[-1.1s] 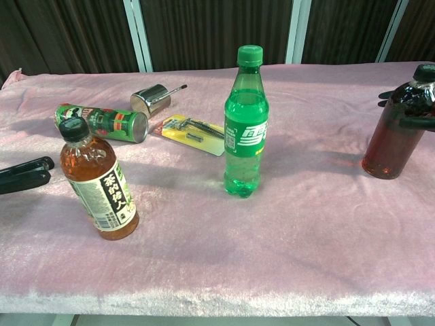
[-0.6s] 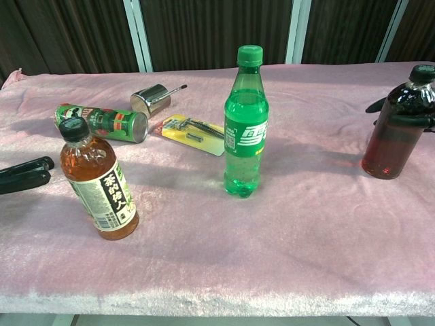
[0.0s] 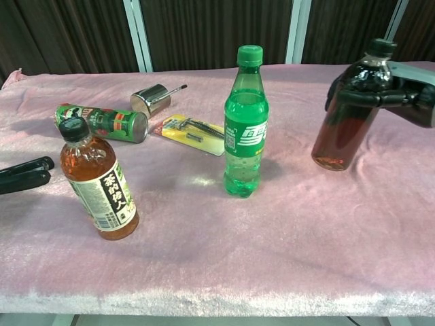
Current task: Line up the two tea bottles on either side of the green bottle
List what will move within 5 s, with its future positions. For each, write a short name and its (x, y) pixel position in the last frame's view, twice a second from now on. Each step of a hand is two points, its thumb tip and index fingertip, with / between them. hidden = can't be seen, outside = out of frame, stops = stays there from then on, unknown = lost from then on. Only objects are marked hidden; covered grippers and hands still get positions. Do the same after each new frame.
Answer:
unlabeled dark tea bottle: (351, 109) (290, 120) (293, 138) (296, 145) (302, 148) stops
amber tea bottle with cream label: (99, 181) (99, 181) (99, 181) (99, 181) (99, 181) (99, 181) (99, 181) (99, 181) (100, 181) (107, 179) (102, 154)
left robot hand: outside outside outside outside outside outside outside (15, 177)/(34, 106) (83, 206)/(88, 138) (108, 200)/(113, 142) (110, 163)/(107, 119)
right robot hand: (337, 96)/(328, 97) (268, 108)/(266, 104) (271, 128)/(269, 123) (271, 139)/(270, 130) (281, 146)/(269, 94) (321, 148)/(298, 84) (428, 170)/(383, 77) outside outside outside outside

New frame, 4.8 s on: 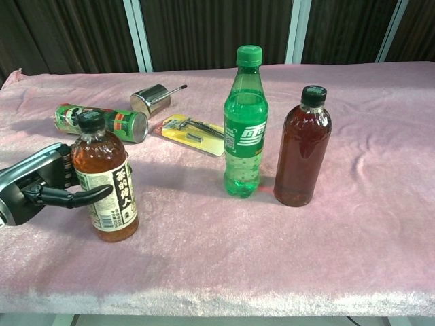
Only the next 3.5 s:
amber tea bottle with cream label: (105, 179) (98, 116) (151, 122) (182, 139) (186, 145) (183, 146) (175, 145) (175, 145)
left robot hand: (111, 188)/(111, 141) (108, 126)/(101, 86) (163, 133)/(155, 91) (194, 151)/(185, 109) (197, 156)/(188, 116) (194, 156)/(183, 114) (151, 156)/(140, 97) (14, 162)/(28, 87)

